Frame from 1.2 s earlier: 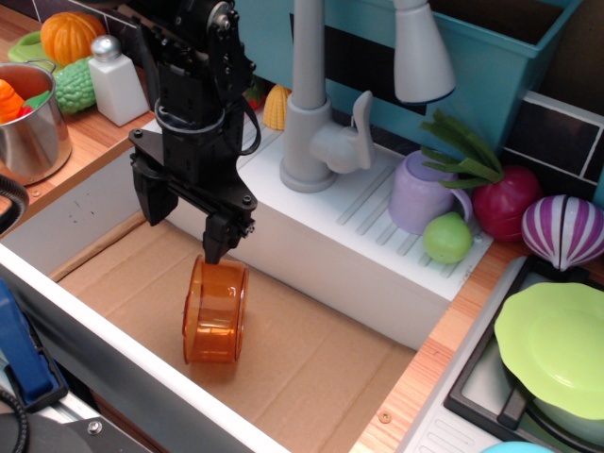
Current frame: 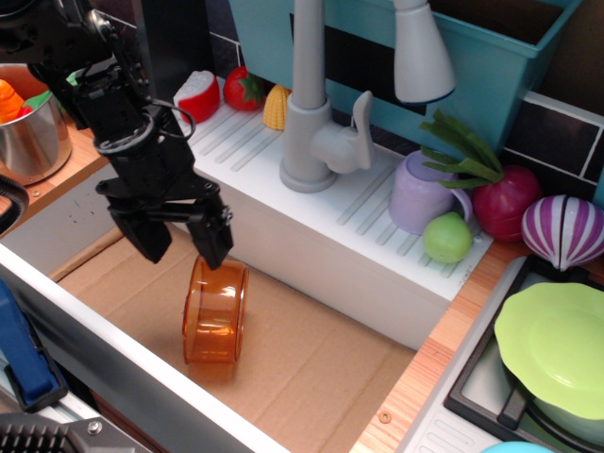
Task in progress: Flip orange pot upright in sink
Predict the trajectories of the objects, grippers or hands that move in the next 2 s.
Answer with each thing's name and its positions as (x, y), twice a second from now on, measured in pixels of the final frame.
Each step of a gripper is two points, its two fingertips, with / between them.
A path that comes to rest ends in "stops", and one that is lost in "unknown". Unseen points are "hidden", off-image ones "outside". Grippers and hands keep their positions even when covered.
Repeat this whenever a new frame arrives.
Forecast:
orange translucent pot: (215, 310) (215, 310) (224, 306) (219, 297) (213, 286)
black robot gripper: (156, 261)/(213, 268) (176, 276)/(235, 276) (206, 294)/(251, 296) (225, 301)/(253, 307) (233, 299)/(252, 311)

